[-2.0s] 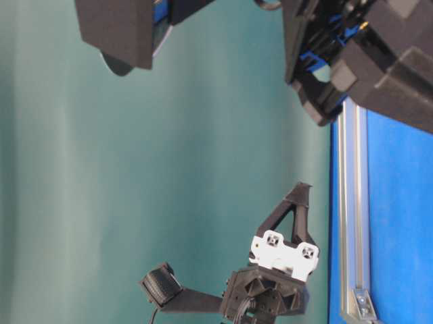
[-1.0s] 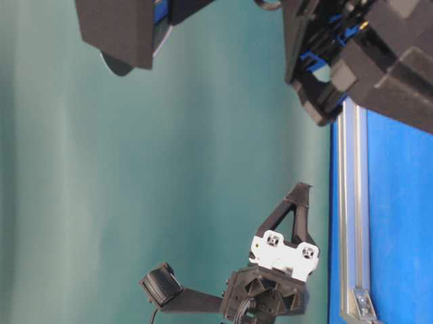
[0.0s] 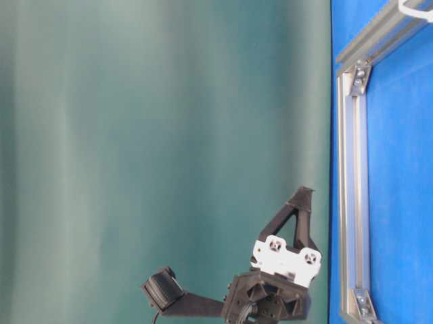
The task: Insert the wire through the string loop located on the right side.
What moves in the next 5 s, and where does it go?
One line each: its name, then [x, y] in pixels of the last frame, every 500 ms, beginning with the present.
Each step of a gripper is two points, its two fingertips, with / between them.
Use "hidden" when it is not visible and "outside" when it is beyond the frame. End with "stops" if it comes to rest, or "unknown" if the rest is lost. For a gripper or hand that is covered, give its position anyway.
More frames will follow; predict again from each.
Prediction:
black wire with USB plug: hidden hidden hidden hidden hidden hidden hidden hidden hidden [427, 25] [428, 50]

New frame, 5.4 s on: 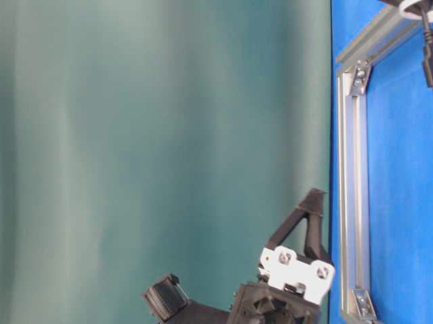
left gripper: [320, 190]/[317, 192] [348, 188]/[345, 190] [376, 186]/[372, 188] [376, 117]/[372, 119] [367, 66]/[363, 68] [376, 47]/[362, 66] [415, 47]/[390, 73] [432, 57]/[419, 78] [432, 62]/[429, 80] [432, 65]/[432, 74] [432, 66]/[432, 71]

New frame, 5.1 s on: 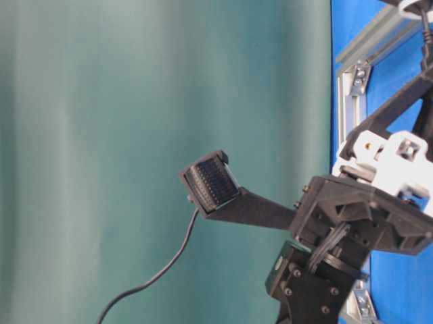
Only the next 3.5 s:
black wire with USB plug: [428, 51] [429, 53] [424, 64] [401, 116] [385, 175] [416, 199] hidden hidden
left gripper: [432, 66]/[432, 70] [432, 68]/[432, 72] [432, 90]/[430, 94] [419, 196]/[410, 199] [388, 323]/[379, 323] outside outside outside
right gripper: [428, 6]/[421, 8] [431, 2]/[417, 7] [432, 0]/[411, 8] [432, 0]/[410, 9] [432, 0]/[410, 9] [432, 0]/[409, 10] [432, 0]/[406, 11] [432, 0]/[402, 13]

